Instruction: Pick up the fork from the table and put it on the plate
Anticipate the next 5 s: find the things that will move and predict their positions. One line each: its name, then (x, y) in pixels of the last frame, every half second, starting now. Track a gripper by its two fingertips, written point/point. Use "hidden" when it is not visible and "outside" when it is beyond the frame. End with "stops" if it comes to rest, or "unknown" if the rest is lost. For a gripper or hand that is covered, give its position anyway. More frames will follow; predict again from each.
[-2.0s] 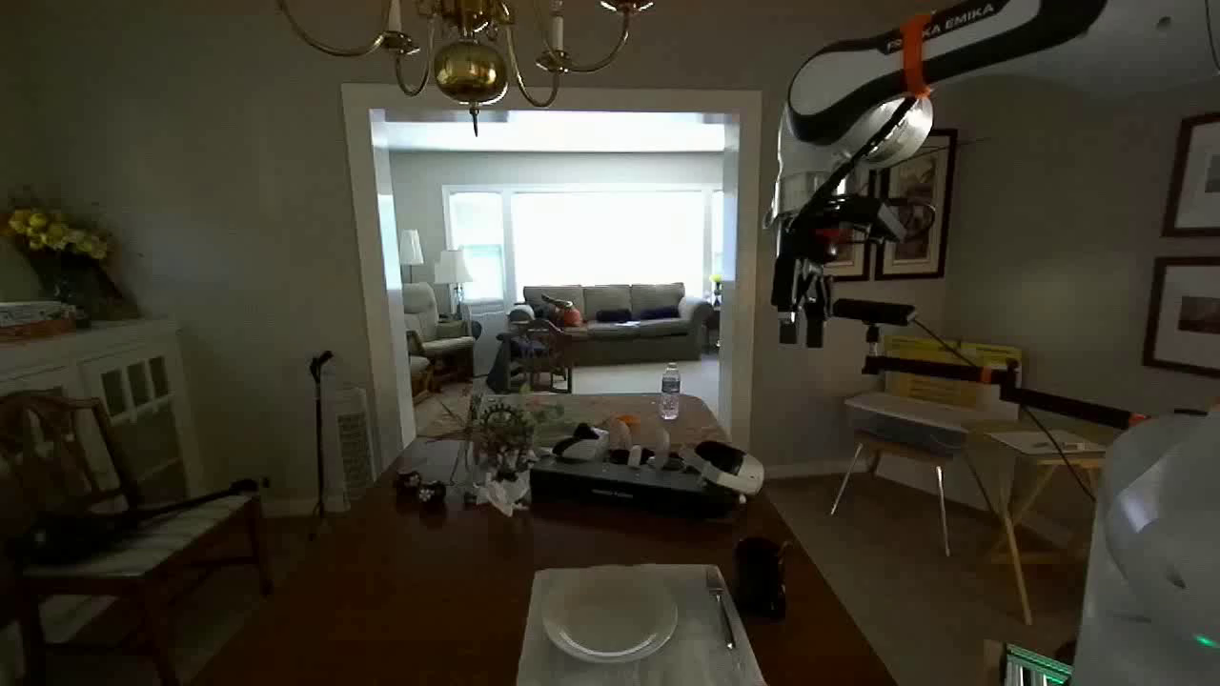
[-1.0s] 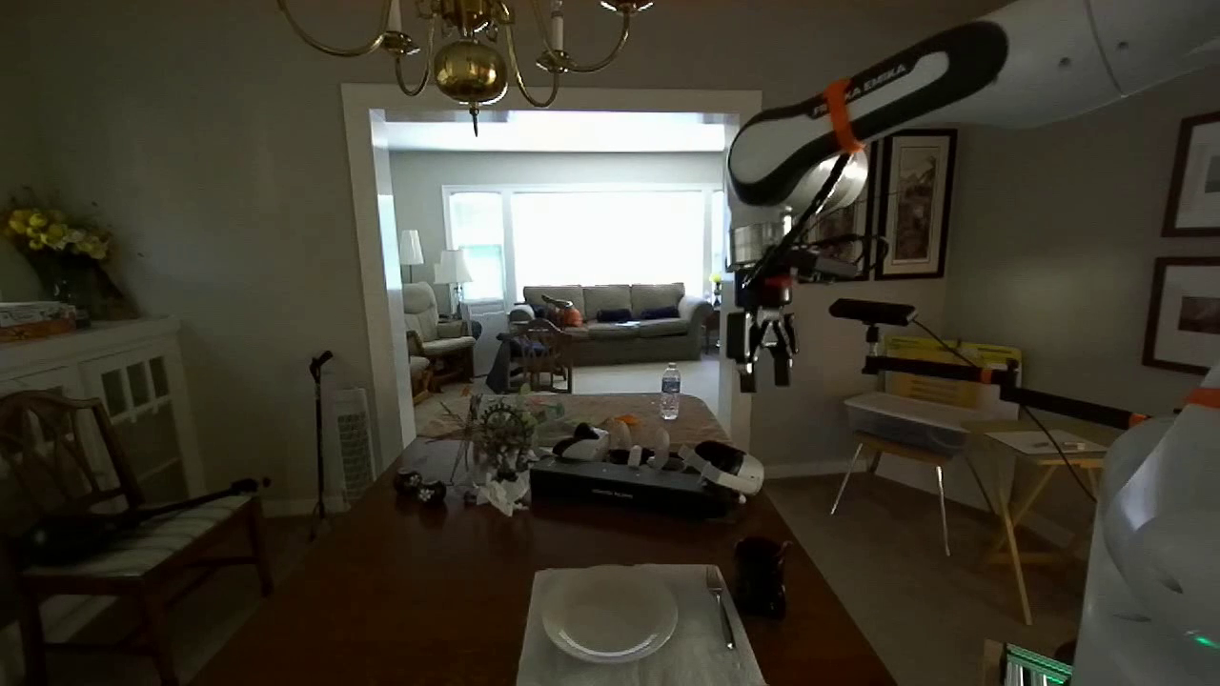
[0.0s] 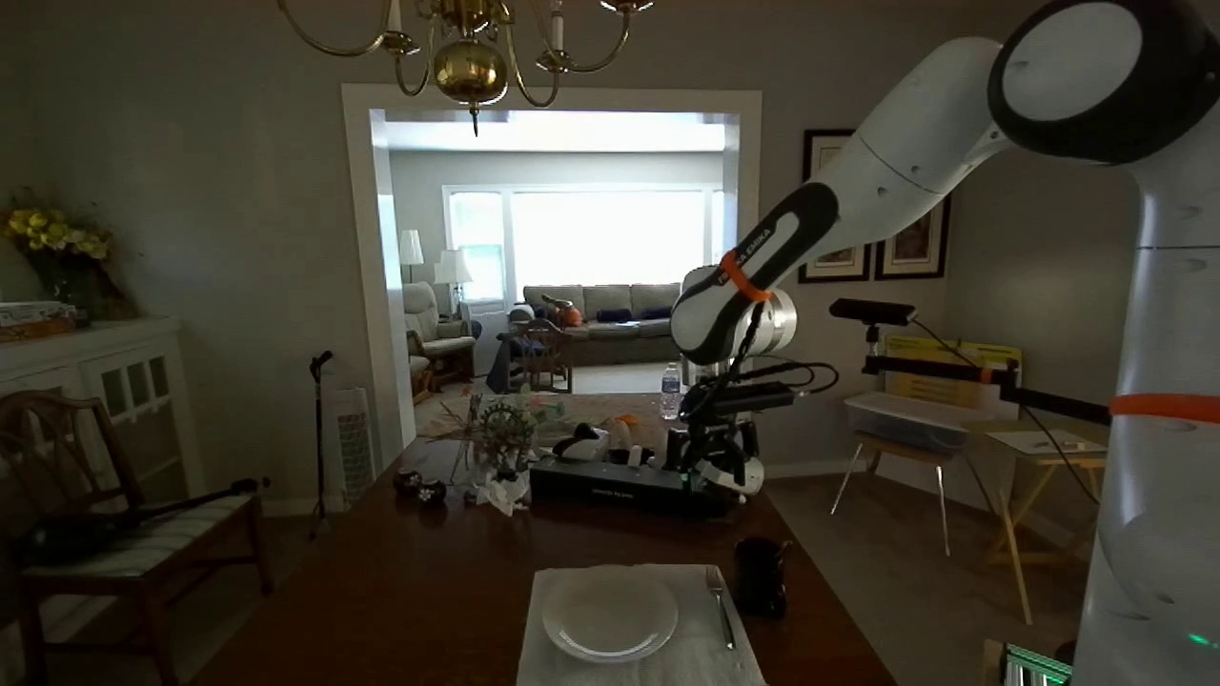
gripper: (738, 484)/(692, 495) (739, 503)/(692, 512) (739, 515)/(692, 525) (735, 554)/(689, 564) (731, 573)/(687, 583) (732, 565)/(689, 577) (732, 558)/(689, 575) (733, 583)/(693, 601) (744, 588)/(710, 602) (743, 597)/(712, 609) (736, 603)/(707, 614)

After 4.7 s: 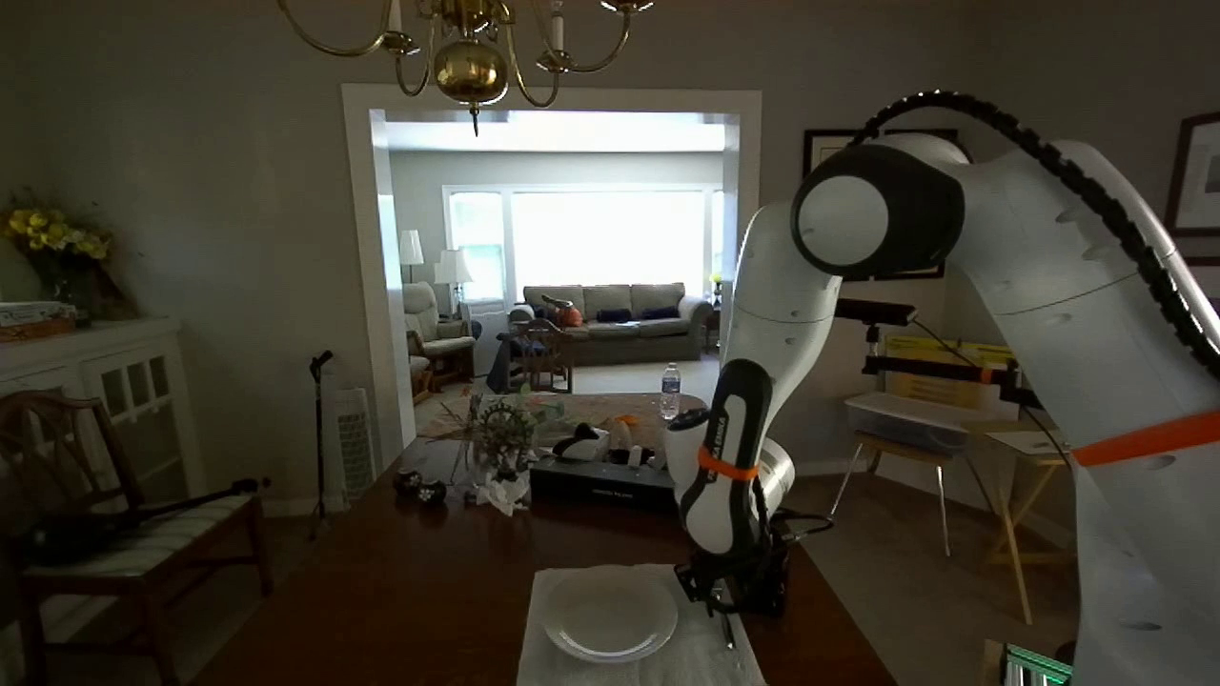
silver fork: (722, 608) (722, 608) (718, 609) (715, 610) (716, 607) (715, 587) (693, 573) (672, 589) (691, 587) (712, 587) (714, 593)
gripper: (740, 601)/(711, 612) (731, 603)/(701, 614) (729, 607)/(699, 616) (718, 610)/(706, 613) (716, 611)/(709, 613) (721, 585)/(715, 587) (690, 567)/(684, 570) (671, 599)/(666, 603) (695, 586)/(690, 590) (721, 593)/(717, 598) (720, 593)/(716, 598)

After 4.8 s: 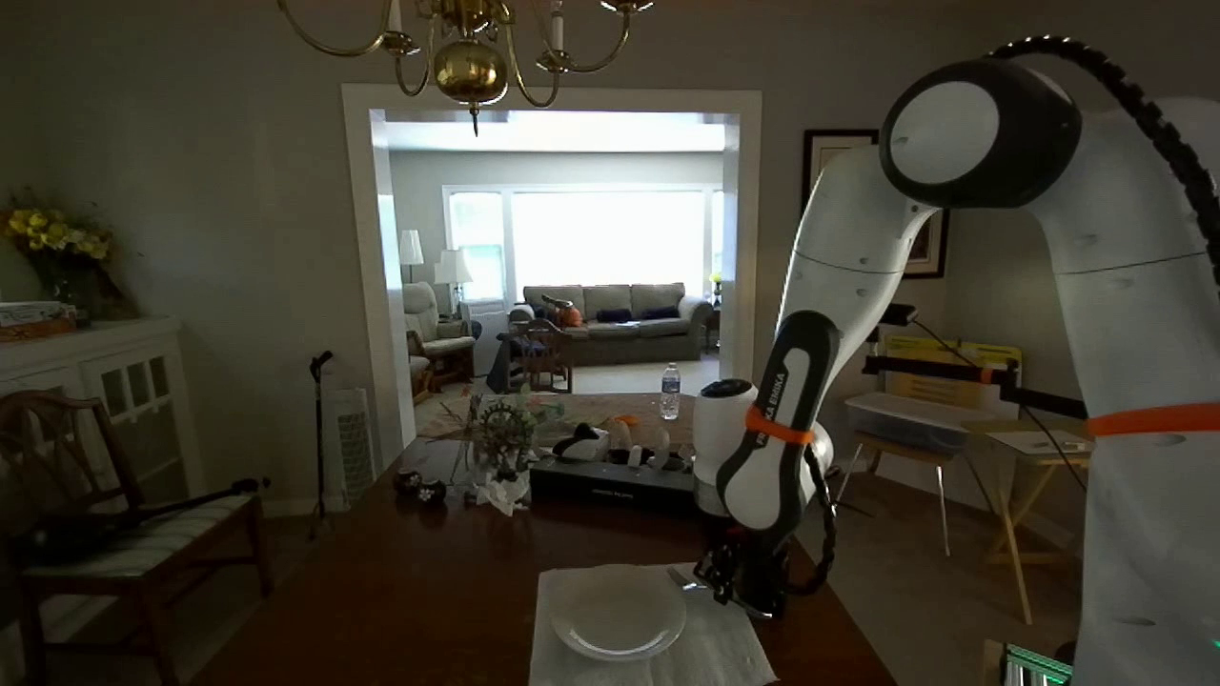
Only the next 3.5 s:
silver fork: (719, 593) (706, 594) (694, 595) (682, 597) (676, 598) stops
gripper: (724, 595)/(720, 600) (712, 593)/(708, 598) (698, 594)/(694, 599) (686, 597)/(682, 602) (679, 597)/(676, 603) (682, 588)/(668, 610) (683, 559)/(653, 593) (706, 527)/(663, 547)

